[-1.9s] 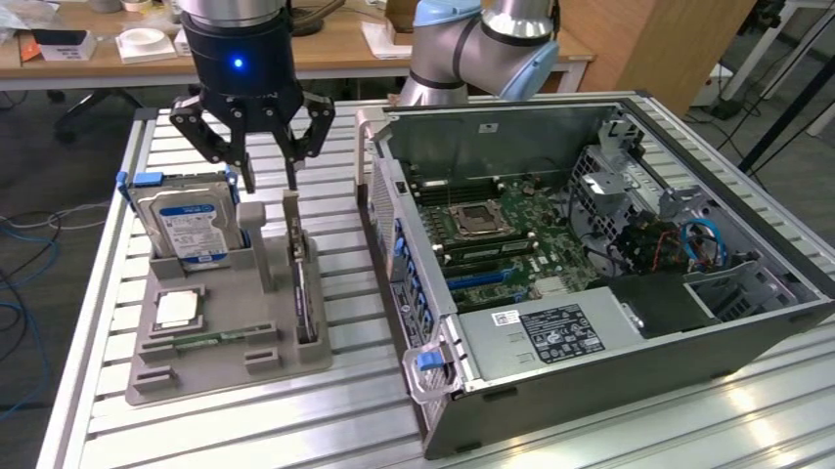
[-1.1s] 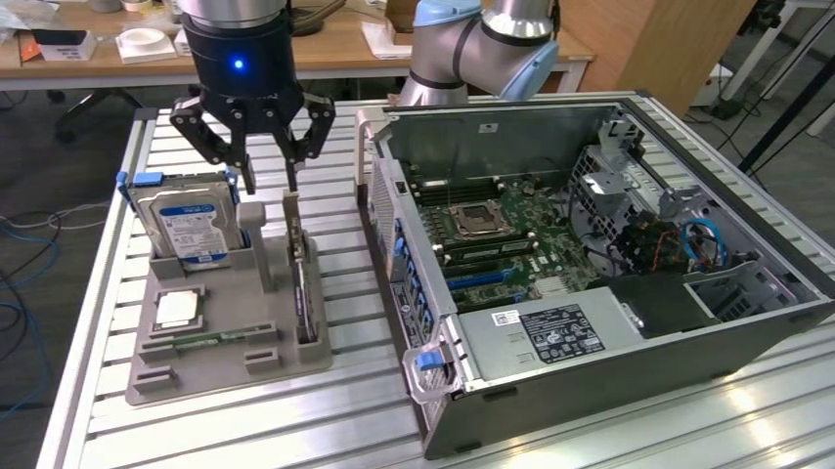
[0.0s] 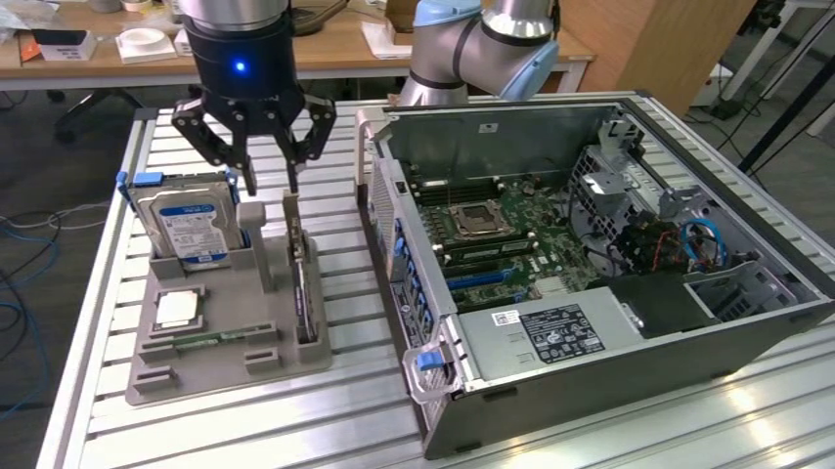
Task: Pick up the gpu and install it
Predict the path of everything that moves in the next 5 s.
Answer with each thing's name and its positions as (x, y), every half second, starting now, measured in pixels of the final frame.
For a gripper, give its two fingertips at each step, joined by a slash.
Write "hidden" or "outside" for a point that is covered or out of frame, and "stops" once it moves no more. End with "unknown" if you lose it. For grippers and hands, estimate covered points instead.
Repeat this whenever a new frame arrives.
gripper: (280, 203)/(240, 204) (281, 204)/(240, 205) (281, 207)/(241, 208) (282, 209)/(242, 211) (283, 212)/(243, 213) (284, 215)/(244, 216) (285, 218)/(244, 219) (285, 221)/(245, 222) (286, 224)/(246, 225) (287, 227)/(247, 229) (288, 231)/(248, 232)

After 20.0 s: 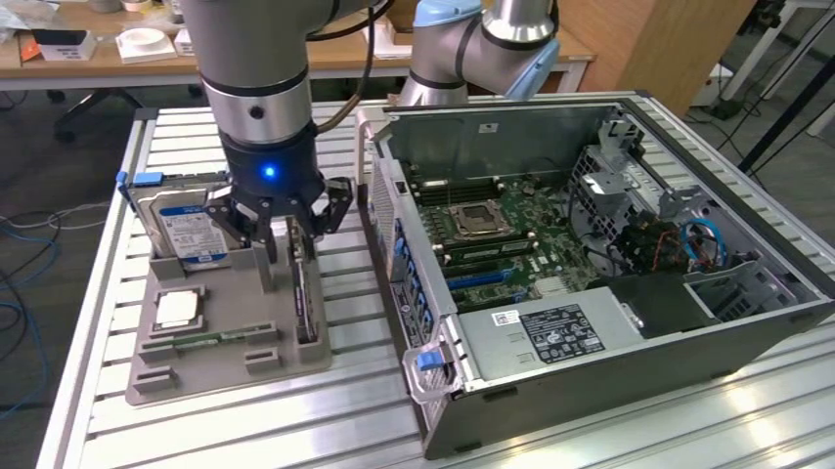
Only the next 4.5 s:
gripper: (296, 272)/(258, 274) (296, 273)/(259, 276) (297, 275)/(259, 277) (297, 277)/(260, 279) (297, 280)/(261, 282) (298, 282)/(261, 285) (298, 285)/(261, 287) (299, 288)/(262, 290) stops

